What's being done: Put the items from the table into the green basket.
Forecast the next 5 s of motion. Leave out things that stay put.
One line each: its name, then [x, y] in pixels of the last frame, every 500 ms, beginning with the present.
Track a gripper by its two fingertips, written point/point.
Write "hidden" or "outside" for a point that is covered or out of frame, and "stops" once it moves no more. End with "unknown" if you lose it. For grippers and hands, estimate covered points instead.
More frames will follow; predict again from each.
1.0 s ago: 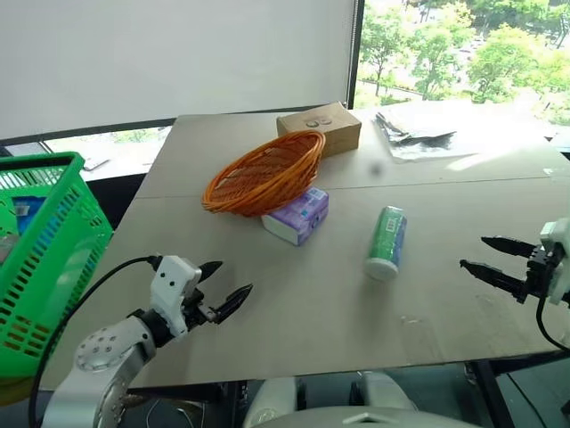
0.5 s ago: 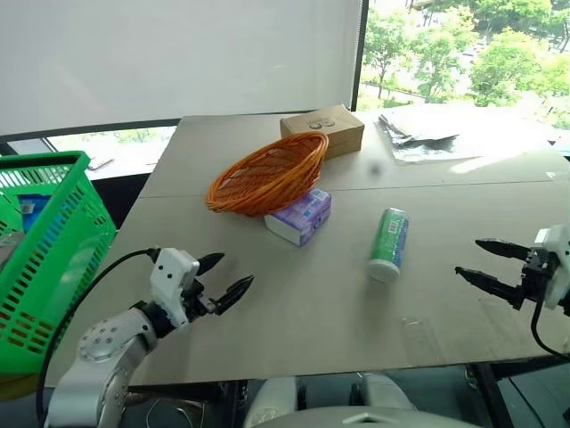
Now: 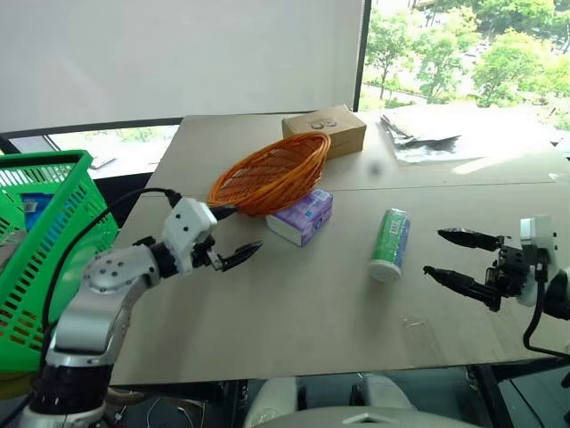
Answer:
orange wicker basket: [270, 175] [262, 166] [245, 157] [226, 158] [207, 159] [208, 159] [212, 154] [221, 153] [215, 153] stops
purple tissue pack: [300, 215] [294, 214] [290, 215] [288, 217] [287, 219] [290, 218] [293, 215] [291, 198] [235, 124] [179, 50] hidden
green and blue can: [390, 245] [385, 244] [381, 244] [379, 244] [377, 245] [381, 246] [384, 246] [390, 248] [387, 247] stops
left gripper: [238, 208]/[263, 242] [254, 189]/[269, 203] [261, 182]/[270, 187] [264, 201]/[271, 206] [267, 219]/[272, 224] [267, 210]/[271, 213] [263, 163]/[269, 165] [261, 186]/[270, 189] [210, 119]/[219, 120] [158, 51]/[169, 50] [94, 73]/[104, 77]
right gripper: [437, 232]/[423, 268] [430, 211]/[413, 249] [431, 206]/[412, 243] [439, 215]/[419, 250] [448, 225]/[427, 257] [444, 220]/[423, 252] [430, 197]/[410, 232] [416, 189]/[397, 224] [401, 186]/[383, 223] [387, 183]/[370, 222] [368, 186]/[352, 224]

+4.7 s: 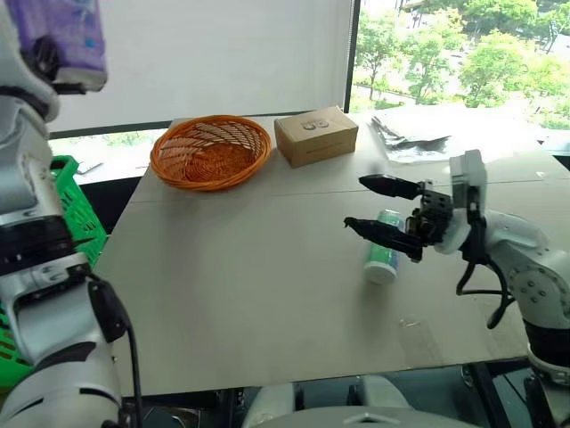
orange wicker basket: [211, 152] [213, 152] [216, 151] [217, 152] [216, 155] [213, 155] [210, 154] [210, 152] [209, 151] [222, 148] [225, 147]
green and blue can: [385, 246] [386, 247] [388, 247] [385, 247] [376, 245] [355, 217] [287, 170] [179, 146] [71, 122] hidden hidden
left gripper: [41, 37]/[50, 37] [129, 97]/[141, 103] [216, 157]/[231, 168] [260, 206]/[272, 232] [248, 222]/[255, 266] [266, 202]/[277, 232] [252, 168]/[267, 175] [162, 142]/[179, 149] [71, 117]/[91, 123] [73, 138]/[96, 147] [170, 172]/[198, 188]
right gripper: [358, 179]/[345, 220] [374, 190]/[358, 226] [391, 201]/[371, 233] [394, 214]/[372, 239] [382, 231]/[360, 248] [369, 221]/[340, 233] [353, 186]/[317, 204] [345, 177]/[317, 206] [337, 168]/[317, 209] [349, 177]/[332, 215] [374, 187]/[353, 219]

